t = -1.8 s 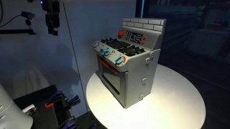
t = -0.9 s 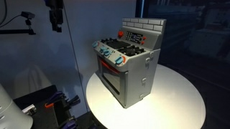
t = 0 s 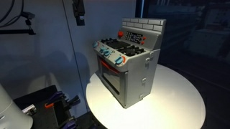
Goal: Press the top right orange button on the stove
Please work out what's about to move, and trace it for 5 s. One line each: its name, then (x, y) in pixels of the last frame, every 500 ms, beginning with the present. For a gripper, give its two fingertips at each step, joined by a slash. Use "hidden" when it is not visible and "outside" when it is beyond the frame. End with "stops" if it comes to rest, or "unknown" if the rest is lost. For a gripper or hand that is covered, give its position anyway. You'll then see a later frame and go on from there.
gripper: (82, 26)/(79, 26) (97, 30)/(94, 30) (98, 30)/(95, 29) (99, 29)/(96, 28) (106, 28)/(103, 26) (116, 32)/(113, 29) (129, 36)/(124, 32) (135, 35)/(130, 31) (135, 36)/(130, 32) (139, 39)/(134, 34) (143, 42)/(138, 37)

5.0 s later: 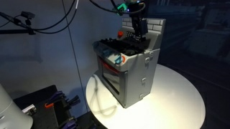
gripper: (143, 42)/(138, 37) (146, 43)/(140, 38) (145, 43)/(140, 38) (146, 43)/(141, 38) (147, 45)/(141, 39) (147, 45)/(141, 40) (148, 45)/(142, 40) (149, 46)/(144, 41) stops

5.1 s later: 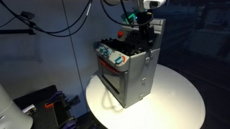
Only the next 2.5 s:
gripper: (150, 46)/(144, 41) (144, 46)/(138, 40) (135, 43)/(129, 38) (126, 39)/(121, 35) (117, 32)/(111, 30) (109, 25)/(104, 24)

